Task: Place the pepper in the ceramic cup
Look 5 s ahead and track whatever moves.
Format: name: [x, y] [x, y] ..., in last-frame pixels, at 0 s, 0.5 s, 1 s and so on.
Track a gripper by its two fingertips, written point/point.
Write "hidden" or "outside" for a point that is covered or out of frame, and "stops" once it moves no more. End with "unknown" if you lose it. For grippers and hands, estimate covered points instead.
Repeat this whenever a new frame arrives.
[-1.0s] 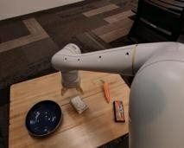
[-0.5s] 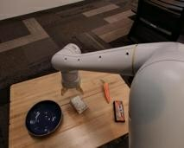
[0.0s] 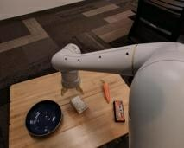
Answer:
robot's right gripper: [65, 97]/[83, 95] [65, 97]/[83, 95] [65, 97]/[83, 95] [65, 97]/[83, 95] [65, 97]/[83, 95] [73, 93]/[90, 91] [89, 87]/[105, 83] [95, 88]/[110, 83] [97, 88]/[112, 85] [97, 88]/[111, 86] [101, 86]/[106, 86]

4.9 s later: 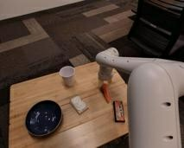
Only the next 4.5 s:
orange pepper: [106, 92] [105, 87] [97, 72] [83, 63] [78, 65] [76, 65] [65, 65] [61, 66] [65, 69] [68, 70]
robot's right gripper: [99, 87]/[107, 86] [102, 80]/[103, 80] [90, 66]/[91, 66] [76, 59]/[77, 58] [70, 61]/[71, 60] [67, 59]/[68, 58] [53, 58]/[53, 56] [50, 64]/[51, 63] [55, 64]/[56, 63] [55, 67]/[60, 60]

